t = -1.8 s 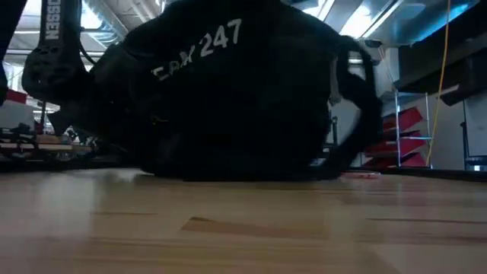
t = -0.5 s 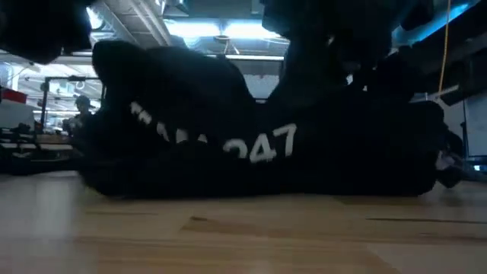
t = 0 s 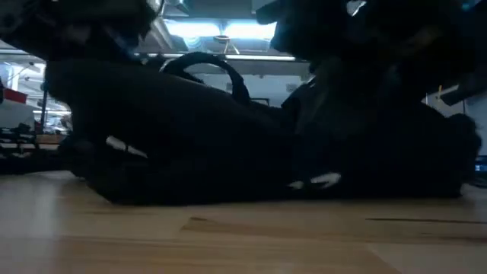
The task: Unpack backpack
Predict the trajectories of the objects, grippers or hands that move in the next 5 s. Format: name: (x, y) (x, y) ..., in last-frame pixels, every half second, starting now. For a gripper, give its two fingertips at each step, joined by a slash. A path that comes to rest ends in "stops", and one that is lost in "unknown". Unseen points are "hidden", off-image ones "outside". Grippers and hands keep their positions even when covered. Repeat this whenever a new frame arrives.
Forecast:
black backpack: (263, 142) (252, 142) (232, 132) (248, 125) (253, 133) (265, 137) (270, 133) (270, 133) (270, 133) (270, 133) (261, 132)
left gripper: (118, 82)/(148, 78) (76, 84)/(110, 82) (72, 82)/(103, 81) (72, 76)/(103, 76) (100, 76)/(137, 76) (122, 76)/(154, 75) (67, 55)/(97, 32) (50, 21)/(67, 4) (71, 48)/(84, 38) (91, 75)/(100, 73) (66, 74)/(77, 73)
right gripper: (301, 139)/(322, 140) (333, 130)/(361, 132) (288, 48)/(306, 36) (263, 55)/(295, 57) (272, 71)/(303, 71) (212, 83)/(240, 84) (148, 78)/(205, 85) (192, 29)/(224, 36) (153, 46)/(225, 51) (114, 63)/(227, 67) (99, 72)/(182, 69)

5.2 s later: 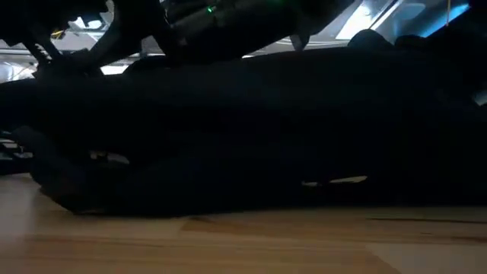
black backpack: (258, 132) (258, 132) (258, 132) (258, 132) (258, 132) (258, 132) (259, 132) (260, 132) (261, 132) (267, 133) (274, 136)
left gripper: (53, 75)/(65, 74) (9, 76)/(30, 75) (7, 68)/(19, 63) (17, 84)/(30, 82) (18, 84)/(30, 82) (18, 83)/(30, 81) (19, 83)/(32, 80) (21, 82)/(34, 79) (23, 82)/(35, 79) (63, 80)/(76, 77) (114, 77)/(126, 76)
right gripper: (85, 69)/(180, 69) (86, 75)/(182, 68) (80, 75)/(159, 70) (98, 84)/(137, 83) (125, 85)/(145, 85) (163, 80)/(181, 81) (155, 78)/(184, 78) (136, 78)/(179, 76) (117, 78)/(174, 74) (206, 84)/(254, 82) (322, 91)/(356, 92)

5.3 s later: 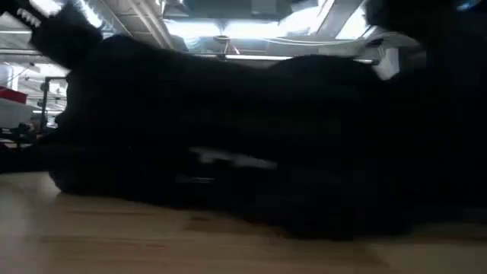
black backpack: (278, 137) (282, 135) (285, 132) (289, 130) (261, 134) (243, 137) (243, 137) (186, 133) (169, 126) (168, 134) (174, 139)
left gripper: (145, 76)/(156, 75) (156, 72)/(167, 71) (167, 68)/(179, 68) (179, 65)/(190, 65) outside outside outside (175, 79)/(190, 79) (167, 59)/(180, 58) (164, 73)/(179, 69) (152, 75)/(168, 71)
right gripper: (392, 95)/(417, 99) outside outside outside outside outside outside (376, 186)/(396, 194) (264, 176)/(287, 180) (252, 126)/(271, 130) (287, 40)/(300, 37)

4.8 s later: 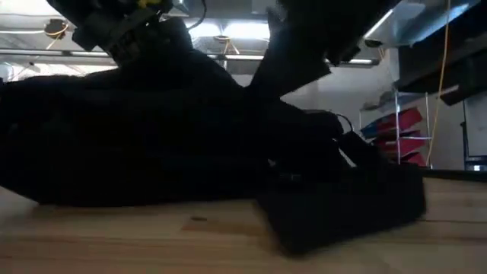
black backpack: (167, 139) (179, 139) (205, 142) (248, 146) (284, 144) (296, 137) (302, 132) (297, 132) (263, 137) (228, 142) (170, 146)
left gripper: (163, 81)/(179, 76) (163, 80)/(179, 75) (165, 83)/(181, 78) (153, 95)/(167, 90) (143, 136)/(156, 129) (152, 161)/(165, 154) (160, 148)/(173, 140) (153, 125)/(166, 117) (125, 116)/(139, 109) (91, 117)/(104, 111) (95, 90)/(120, 80)
right gripper: (245, 96)/(261, 100) (249, 70)/(271, 73) (269, 115)/(293, 123) (334, 152)/(352, 158) (367, 170)/(382, 173) (373, 170)/(389, 174) (378, 170)/(393, 174) (384, 170)/(399, 174) (354, 155)/(371, 159) (314, 135)/(335, 139) (147, 98)/(242, 106)

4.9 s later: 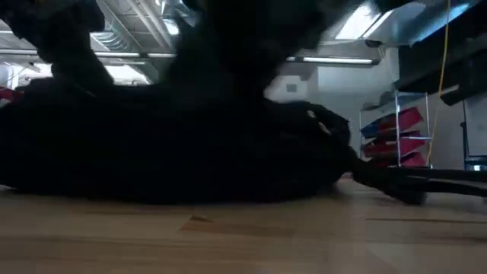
black backpack: (171, 147) (165, 142) (164, 145) stops
left gripper: (96, 98)/(115, 91) (94, 56)/(139, 33) (145, 93)/(166, 94) (160, 100)/(180, 101) (176, 110)/(193, 107) (152, 116)/(179, 116) (150, 115)/(192, 113) (136, 117)/(178, 115) (119, 118)/(164, 118) (115, 120)/(160, 120) (120, 123)/(162, 121)
right gripper: (156, 99)/(247, 107) (113, 97)/(220, 105) (161, 98)/(221, 68) (201, 108)/(221, 102) (265, 119)/(276, 121) (266, 120)/(278, 122) (267, 120)/(279, 122) (228, 93)/(236, 94) (161, 85)/(172, 89) (152, 98)/(167, 102) (183, 123)/(201, 126)

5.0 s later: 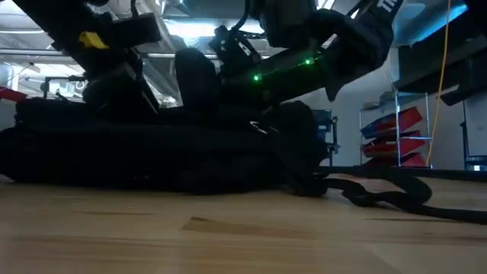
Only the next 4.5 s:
black backpack: (161, 146) (162, 148) (163, 151) (163, 151) (163, 151) (163, 151) (162, 151) (162, 147) (162, 140) (162, 135)
left gripper: (120, 123)/(162, 121) (124, 127)/(164, 123) (122, 135)/(158, 134) (121, 135)/(168, 133) (120, 135)/(177, 133) (128, 135)/(179, 132) (139, 137)/(167, 133) (145, 114)/(160, 110) (149, 74)/(161, 69) (151, 50)/(162, 45)
right gripper: (183, 123)/(201, 126) (200, 128)/(218, 130) (207, 135)/(225, 136) (208, 135)/(226, 137) (208, 135)/(227, 137) (208, 136)/(226, 138) (206, 138)/(225, 140) (206, 138)/(225, 140) (208, 135)/(226, 137) (208, 134)/(227, 136)

